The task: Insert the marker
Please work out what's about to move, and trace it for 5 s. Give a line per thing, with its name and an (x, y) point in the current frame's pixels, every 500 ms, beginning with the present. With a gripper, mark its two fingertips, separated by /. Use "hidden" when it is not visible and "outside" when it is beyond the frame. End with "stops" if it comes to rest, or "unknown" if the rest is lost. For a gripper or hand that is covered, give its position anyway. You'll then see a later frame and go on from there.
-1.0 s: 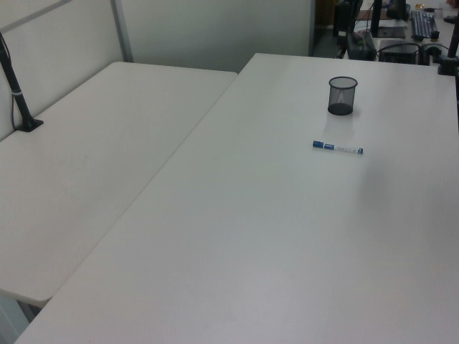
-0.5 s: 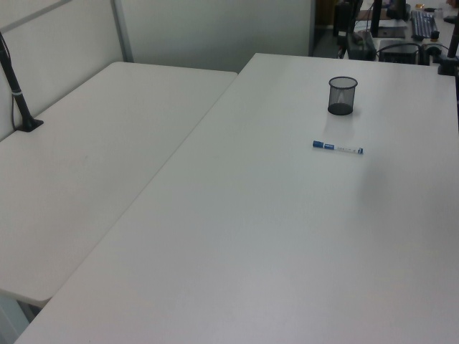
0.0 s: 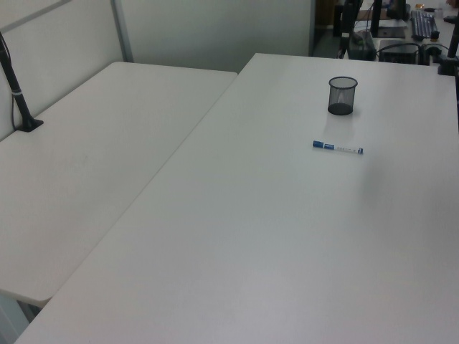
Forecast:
blue and white marker: (338, 148) (338, 148) (338, 148) (338, 148) (336, 149) (336, 136) (337, 78) (340, 50) (338, 60) (340, 78) (341, 90)
gripper: (349, 34)/(344, 46) (352, 58)/(353, 72) (338, 101)/(334, 117) (329, 123)/(321, 139) (321, 140)/(317, 147) (316, 144)/(314, 146) (317, 71)/(315, 73) (329, 32)/(326, 34) (326, 44)/(323, 45) (331, 64)/(328, 66) (334, 62)/(325, 68)

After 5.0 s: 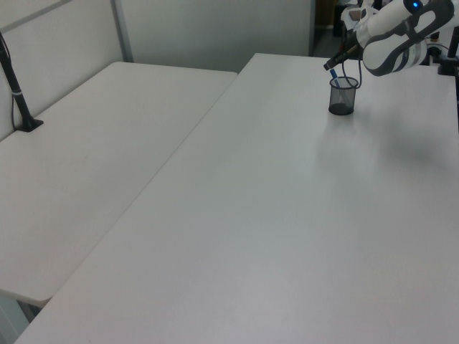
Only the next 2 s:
gripper: (333, 63)/(326, 68) (335, 42)/(318, 50) (338, 17)/(323, 21) (351, 21)/(334, 22) (350, 30)/(337, 43)

